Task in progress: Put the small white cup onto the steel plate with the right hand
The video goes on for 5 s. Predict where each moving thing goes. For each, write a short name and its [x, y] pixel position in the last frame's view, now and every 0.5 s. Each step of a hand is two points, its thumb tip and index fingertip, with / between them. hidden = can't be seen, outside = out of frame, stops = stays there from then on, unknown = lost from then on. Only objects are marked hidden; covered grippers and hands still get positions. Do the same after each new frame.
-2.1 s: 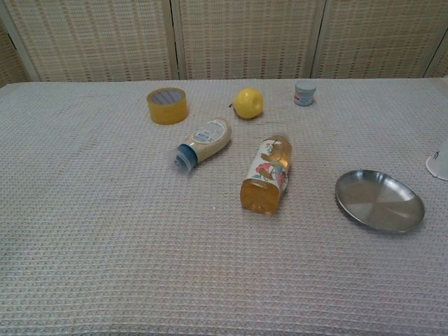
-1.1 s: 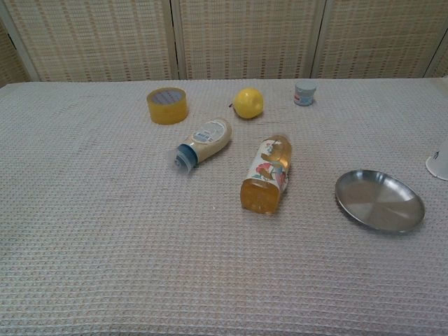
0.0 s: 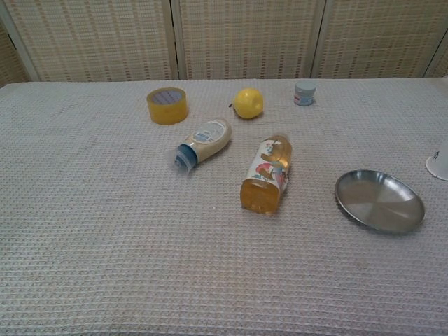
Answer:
small white die: hidden hidden hidden hidden hidden hidden [402, 192] [384, 213] stops
right robot hand: outside outside outside outside outside outside [410, 186]/[399, 166] [410, 167]/[385, 131] outside outside [447, 158]/[446, 133]

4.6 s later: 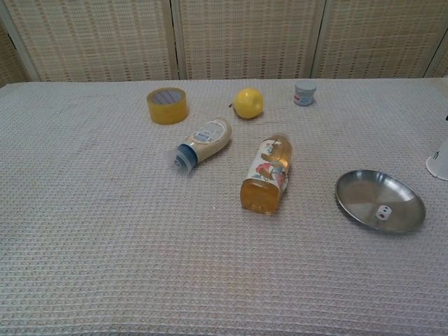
white paper cup: [441, 160] [440, 160] [417, 154] [402, 174] [388, 188] [380, 181] [375, 179] [377, 190] [379, 192] [389, 181] [393, 186]
round steel plate: [379, 201] [379, 201] [379, 201] [379, 201] [379, 201] [379, 198] [378, 200] [380, 208] [381, 207] [384, 198] [384, 209]
right robot hand: outside [447, 158]/[446, 133] [420, 159]/[409, 131] [406, 179]/[387, 151] [392, 193]/[373, 166] [381, 190]/[363, 166] [373, 191]/[357, 169] [374, 203]/[357, 180] [375, 206]/[358, 183] [382, 194]/[369, 173] [385, 200]/[371, 179]

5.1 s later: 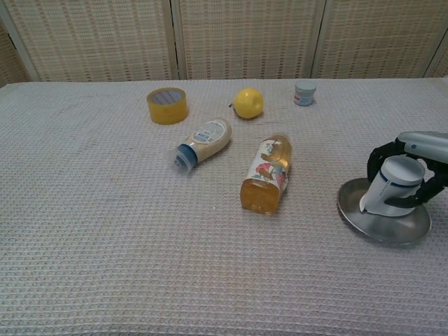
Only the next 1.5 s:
white paper cup: [393, 187] [420, 167] [441, 154] [438, 168]
round steel plate: [384, 211] [387, 205] [391, 200] [391, 200]
right robot hand: [386, 202]/[371, 181] [420, 176]/[413, 153] [447, 158]/[443, 134] [447, 170]/[427, 143]

